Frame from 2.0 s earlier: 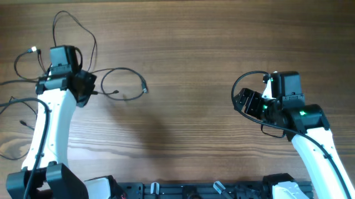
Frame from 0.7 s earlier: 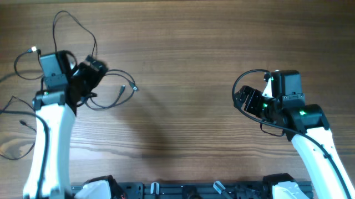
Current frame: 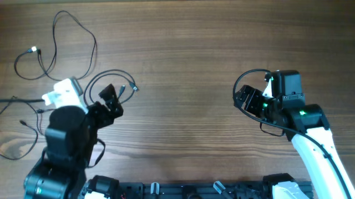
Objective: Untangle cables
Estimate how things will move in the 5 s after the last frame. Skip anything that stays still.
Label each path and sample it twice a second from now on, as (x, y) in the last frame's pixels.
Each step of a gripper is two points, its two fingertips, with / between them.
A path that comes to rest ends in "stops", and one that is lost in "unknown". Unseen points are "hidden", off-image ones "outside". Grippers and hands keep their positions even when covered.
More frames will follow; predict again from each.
robot's left gripper: (79, 99)/(111, 87) (68, 125)/(100, 113) (62, 149)/(94, 136) (48, 173)/(78, 157) (43, 167)/(72, 152) (56, 128)/(79, 114) (92, 106)/(116, 101) (98, 107)/(123, 104) (98, 107)/(124, 104) (98, 107)/(125, 105) (99, 106)/(127, 106)

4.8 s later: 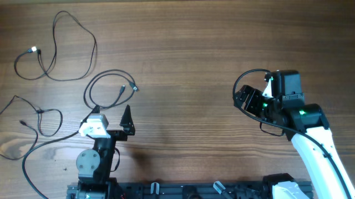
robot's right gripper: (235, 96)/(258, 108) (235, 96)/(258, 108) (235, 96)/(258, 108) (235, 96)/(258, 108) (235, 96)/(258, 107) (254, 94)/(279, 104) (268, 98)/(298, 100) (250, 103)/(280, 96) (247, 105)/(276, 98) (247, 104)/(276, 99) (249, 104)/(280, 99)

